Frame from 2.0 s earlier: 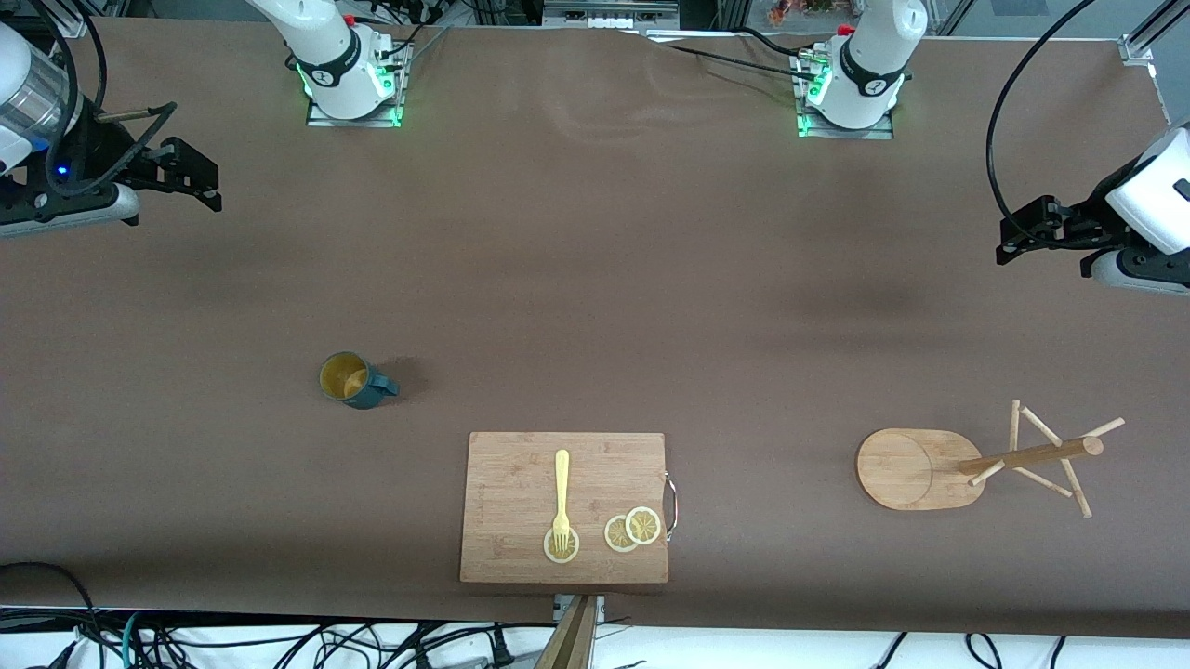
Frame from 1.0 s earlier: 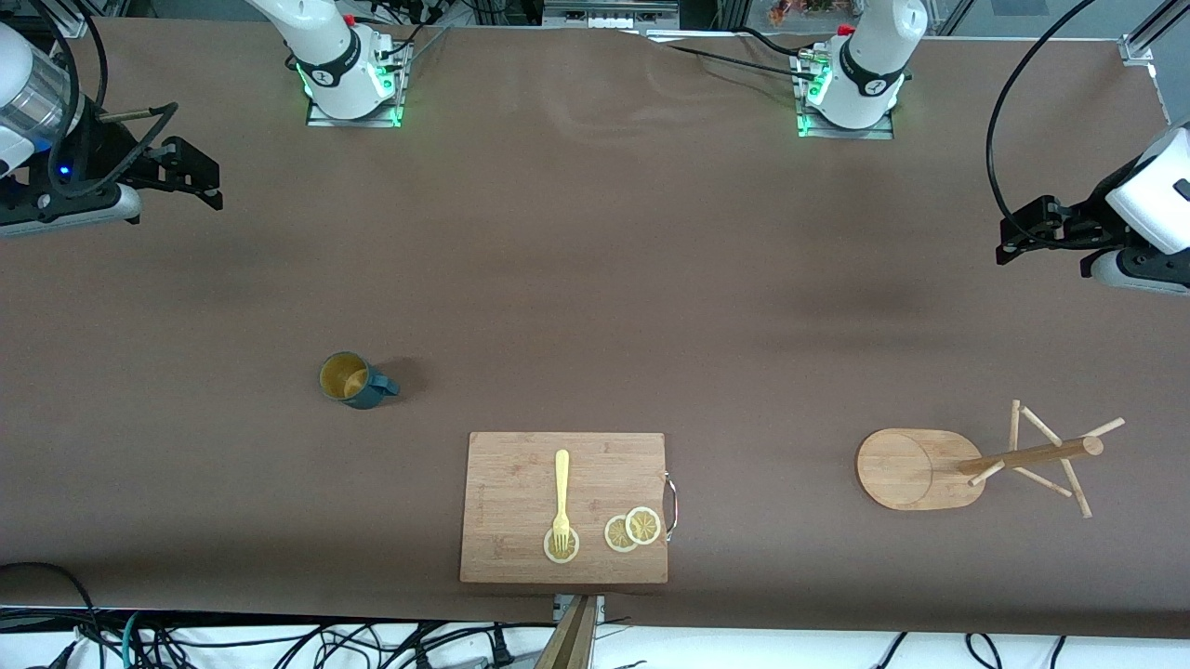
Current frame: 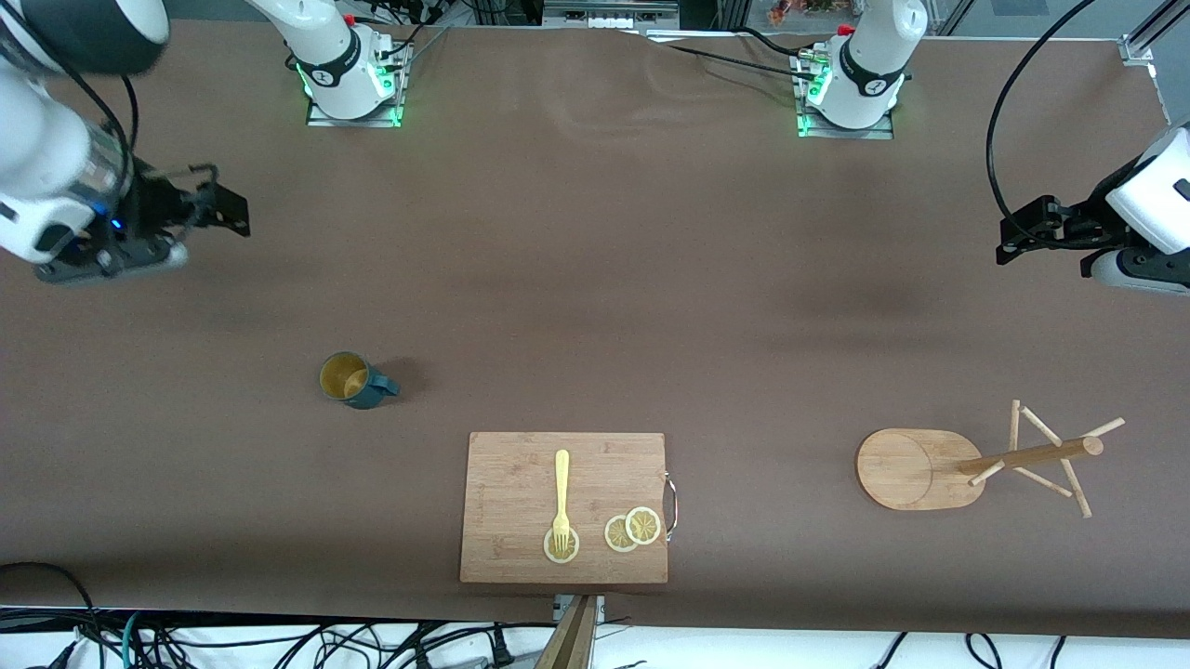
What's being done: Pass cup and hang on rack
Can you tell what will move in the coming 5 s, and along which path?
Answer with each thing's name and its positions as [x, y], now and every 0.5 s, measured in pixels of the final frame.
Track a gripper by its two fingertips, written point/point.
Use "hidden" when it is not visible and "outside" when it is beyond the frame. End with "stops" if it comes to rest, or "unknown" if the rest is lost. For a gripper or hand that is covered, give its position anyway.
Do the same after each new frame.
teal mug with yellow interior: [353, 381] [353, 381] [353, 381] [353, 381] [358, 378] [385, 373] [464, 354] [584, 312] [662, 283] [677, 279] [681, 279]
robot's left gripper: [1000, 256]/[1078, 267] [1000, 256]/[1078, 267] [1000, 256]/[1078, 267] [1000, 256]/[1078, 267] [996, 262]/[1072, 273] [989, 265]/[1064, 276] [989, 260]/[1063, 271] [979, 255]/[1052, 267] [932, 253]/[1000, 276] [912, 237]/[958, 280] [871, 228]/[891, 284]
robot's right gripper: [178, 247]/[246, 235] [266, 346]/[322, 335] [286, 367]/[338, 358] [292, 375]/[340, 370] [314, 374]/[341, 373] [338, 375]/[340, 375] [429, 360]/[431, 360] [556, 313]/[558, 312] [644, 278]/[646, 277] [655, 270]/[658, 270] [652, 273]/[667, 273]

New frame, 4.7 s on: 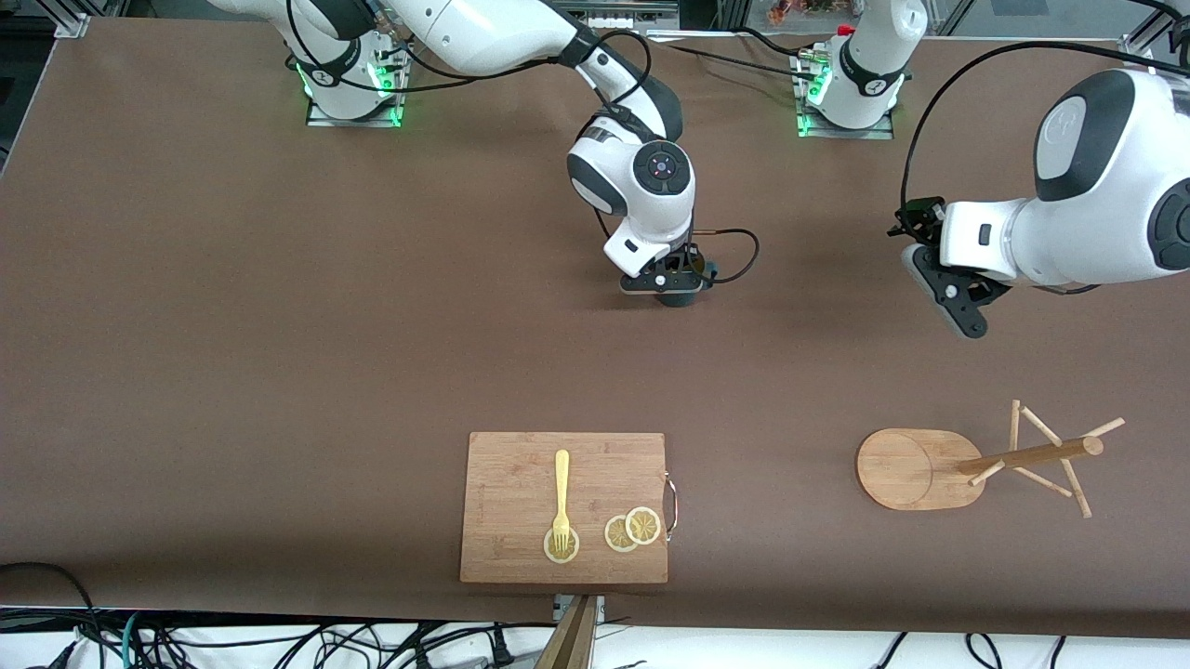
teal mug with yellow interior: [679, 279] [682, 279] [682, 279] [682, 279] [682, 279] [682, 279] [682, 279] [682, 279] [679, 273] [678, 273] [709, 283]
robot's left gripper: [896, 231]/[932, 281] [856, 232]/[869, 288] [810, 235]/[814, 290] [766, 247]/[765, 297] [740, 258]/[739, 304] [713, 260]/[712, 305] [697, 260]/[697, 305] [697, 257]/[697, 301] [694, 266]/[694, 292] [693, 275]/[693, 285] [708, 279]/[709, 291]
robot's right gripper: [654, 272]/[659, 272] [648, 273]/[670, 273] [586, 280]/[640, 284] [395, 299]/[461, 311] [191, 245]/[262, 253] [136, 239]/[208, 241] [139, 242]/[211, 243] [124, 241]/[197, 240] [112, 241]/[188, 240] stops

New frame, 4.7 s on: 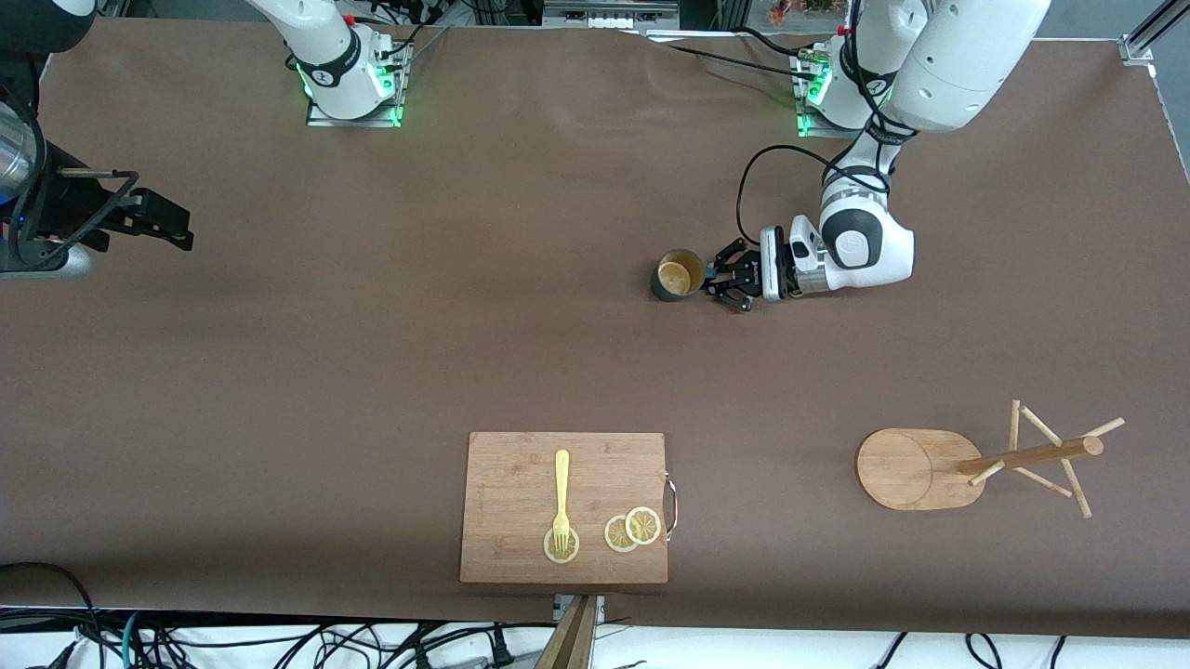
teal mug with yellow interior: [679, 275] [725, 288] [813, 302] [895, 321] [944, 338] [962, 353] [987, 368] [1003, 389] [1010, 400] [1012, 410] [1013, 419]
robot's left gripper: [695, 276]/[695, 287] [725, 274]/[727, 286] [818, 263]/[820, 272] [893, 270]/[890, 276] [933, 290]/[926, 295] [947, 306]/[936, 310] [980, 319]/[968, 323] [994, 344]/[982, 347] [996, 355]/[983, 359] [1010, 357]/[984, 365] [1034, 341]/[979, 358]

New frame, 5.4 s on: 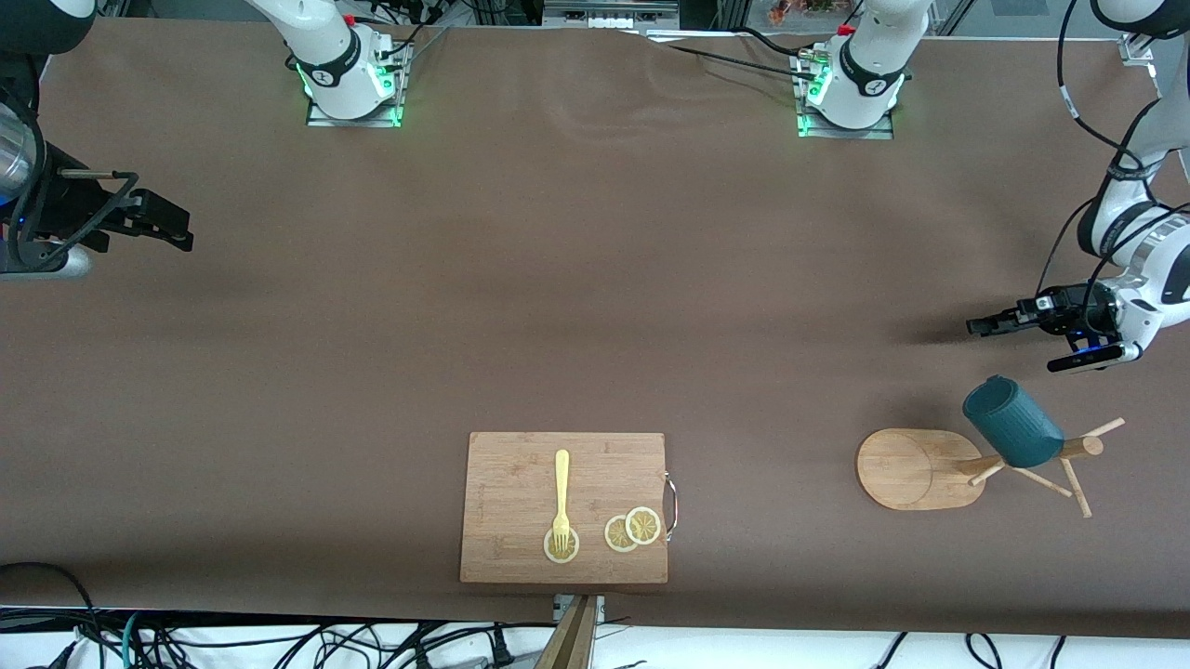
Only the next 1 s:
robot's left gripper: [1017, 306]/[970, 324] [1051, 250]/[1027, 278] [1047, 238]/[1063, 268]

